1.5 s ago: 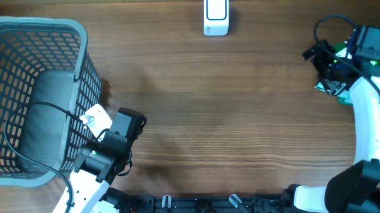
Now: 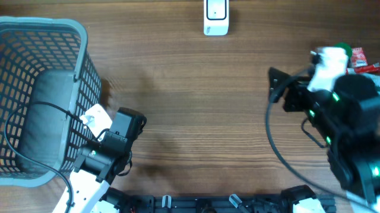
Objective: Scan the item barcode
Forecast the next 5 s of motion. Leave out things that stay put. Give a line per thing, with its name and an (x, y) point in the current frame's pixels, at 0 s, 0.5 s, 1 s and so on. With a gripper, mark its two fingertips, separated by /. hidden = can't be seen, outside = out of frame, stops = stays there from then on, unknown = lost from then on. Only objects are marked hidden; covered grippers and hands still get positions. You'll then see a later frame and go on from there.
robot's left gripper: (98, 140)/(125, 120) (98, 140)/(125, 120) (98, 140)/(125, 120) (98, 140)/(125, 120) (98, 140)/(125, 120) (98, 140)/(124, 119) (94, 102)/(119, 95) (110, 106)/(140, 109) (110, 113)/(140, 113) stops
robot's right gripper: (270, 70)/(307, 70) (296, 106)/(333, 102) (283, 104)/(315, 101) (274, 109)/(303, 108) (274, 109)/(303, 108) (274, 109)/(303, 108) (274, 109)/(303, 108) (274, 109)/(303, 108) (274, 109)/(303, 108) (274, 109)/(303, 108) (281, 107)/(310, 109)

